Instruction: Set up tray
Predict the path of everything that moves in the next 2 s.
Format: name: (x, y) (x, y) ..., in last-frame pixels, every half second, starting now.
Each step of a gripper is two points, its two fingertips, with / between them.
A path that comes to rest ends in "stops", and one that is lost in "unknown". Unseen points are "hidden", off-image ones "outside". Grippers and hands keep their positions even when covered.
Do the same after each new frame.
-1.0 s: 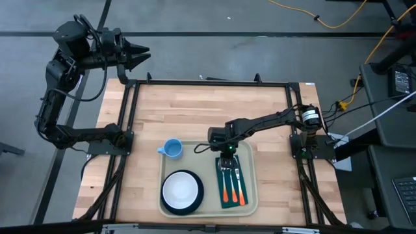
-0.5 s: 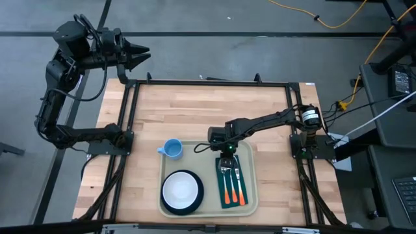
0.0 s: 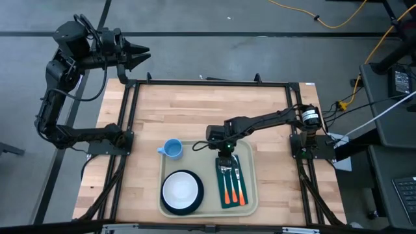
robot's left gripper: (149, 50)/(149, 55) (146, 51)/(147, 56) (142, 54)/(143, 59) (154, 75)/(156, 79) (167, 101)/(167, 102)
robot's right gripper: (221, 161)/(221, 159) (200, 145)/(200, 145) (218, 86)/(218, 85) (224, 84)/(224, 84) (236, 112)/(236, 112)

